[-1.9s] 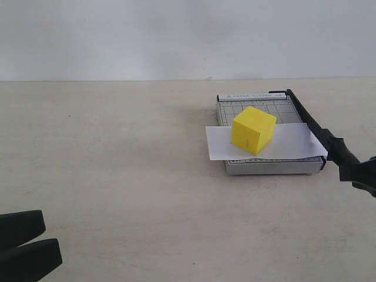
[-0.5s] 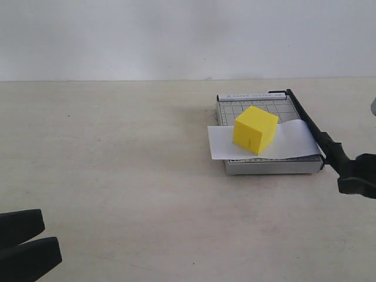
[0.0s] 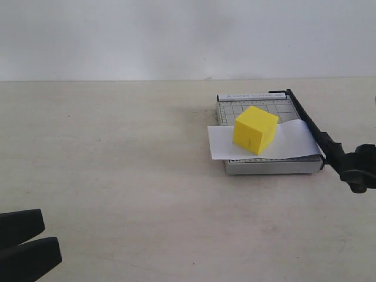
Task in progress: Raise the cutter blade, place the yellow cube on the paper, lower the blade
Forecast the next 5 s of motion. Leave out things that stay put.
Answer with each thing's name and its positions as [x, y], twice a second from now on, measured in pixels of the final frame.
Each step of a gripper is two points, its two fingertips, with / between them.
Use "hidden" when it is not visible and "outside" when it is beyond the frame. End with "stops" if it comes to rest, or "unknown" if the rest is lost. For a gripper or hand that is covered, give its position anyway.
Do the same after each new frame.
black cutter blade arm: [325, 143] [325, 143] [325, 143] [325, 140] [330, 129] [334, 121] [334, 128] [332, 135] [329, 138] [326, 141] [327, 141]
robot's right gripper: [343, 172]/outside [339, 175]/[375, 177] [331, 181]/[365, 182] [334, 172]/[347, 172] [343, 130]/[358, 129] [347, 135]/[362, 135] [349, 146]/[364, 146] [348, 168]/[362, 168] [347, 170]/[362, 171] [341, 182]/[355, 183] [339, 191]/[353, 192]

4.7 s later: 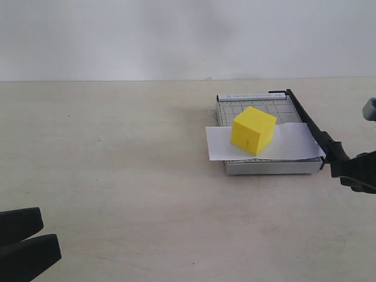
black cutter blade arm: [325, 142] [328, 140] [330, 137] [332, 133] [334, 128] stops
robot's left gripper: [21, 185]/[49, 234] [21, 185]/[49, 234] [20, 185]/[49, 233] [20, 184]/[48, 232] [15, 169]/[45, 218] [15, 168]/[45, 218] [14, 168]/[45, 218] [14, 168]/[45, 218] [14, 168]/[45, 219] stops
robot's right gripper: [341, 182]/[355, 182] [339, 194]/[352, 194] [341, 187]/[354, 187] [347, 145]/[362, 145] [332, 134]/[370, 134] [375, 76]/outside outside outside outside outside outside

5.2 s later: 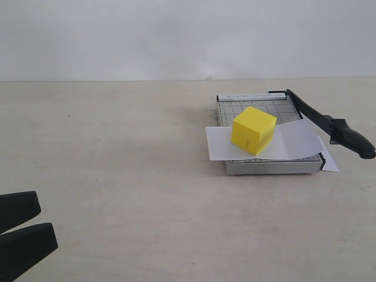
robot's left gripper: [16, 169]/[46, 221] [16, 169]/[46, 221] outside/[24, 198] outside outside outside outside outside outside outside outside

